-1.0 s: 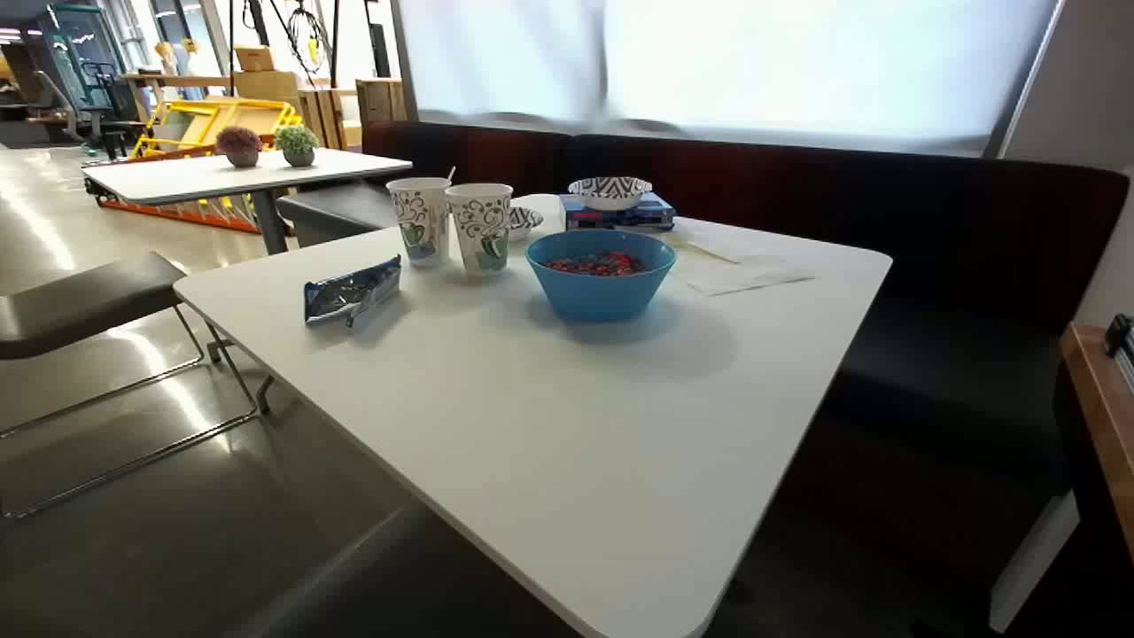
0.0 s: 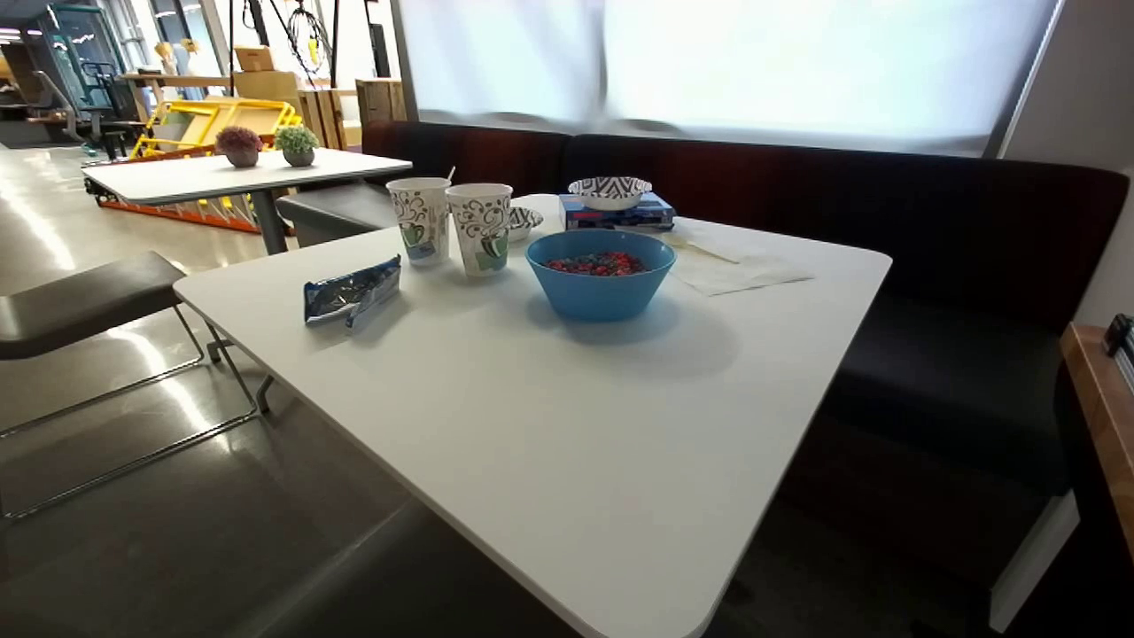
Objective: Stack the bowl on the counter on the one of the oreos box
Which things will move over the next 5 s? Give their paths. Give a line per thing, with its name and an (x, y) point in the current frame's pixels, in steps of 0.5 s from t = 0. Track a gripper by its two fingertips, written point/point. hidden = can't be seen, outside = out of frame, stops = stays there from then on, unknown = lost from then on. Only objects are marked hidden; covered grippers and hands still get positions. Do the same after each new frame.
black-and-white patterned paper bowl: (507, 223) (507, 223) (507, 223) (507, 223) (507, 223) (507, 223) (507, 223) (506, 223) (495, 223) (482, 199) (502, 160)
gripper: outside outside (595, 44)/(537, 13) (571, 124)/(516, 108) (570, 183)/(516, 174) (569, 182)/(515, 173) (567, 213)/(517, 204) (550, 237)/(512, 229) (526, 238)/(516, 236) (507, 216)/(505, 215) (524, 169)/(522, 168)

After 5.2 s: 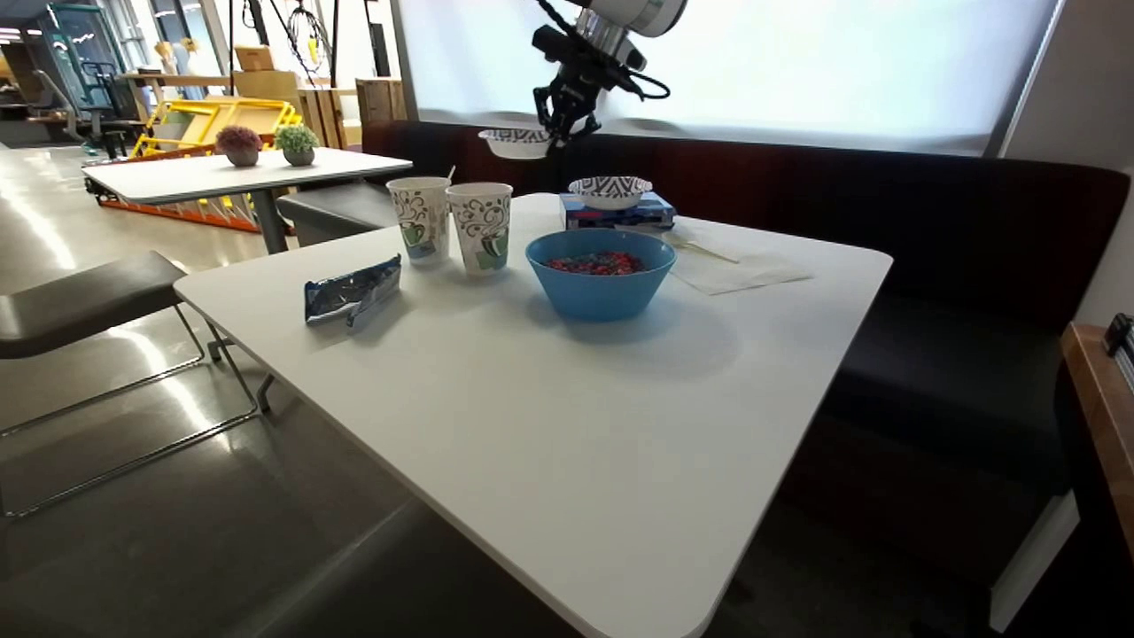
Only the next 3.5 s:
black-and-white patterned paper bowl: (517, 144) (574, 160) (579, 161) (594, 167) (614, 174) (607, 175) stops
gripper: (551, 158)/(549, 157) (610, 173)/(608, 172) (607, 171)/(605, 170) (632, 173)/(631, 172) (653, 180)/(651, 180) (643, 182)/(641, 182) (636, 182)/(635, 182) (638, 181)/(632, 179)

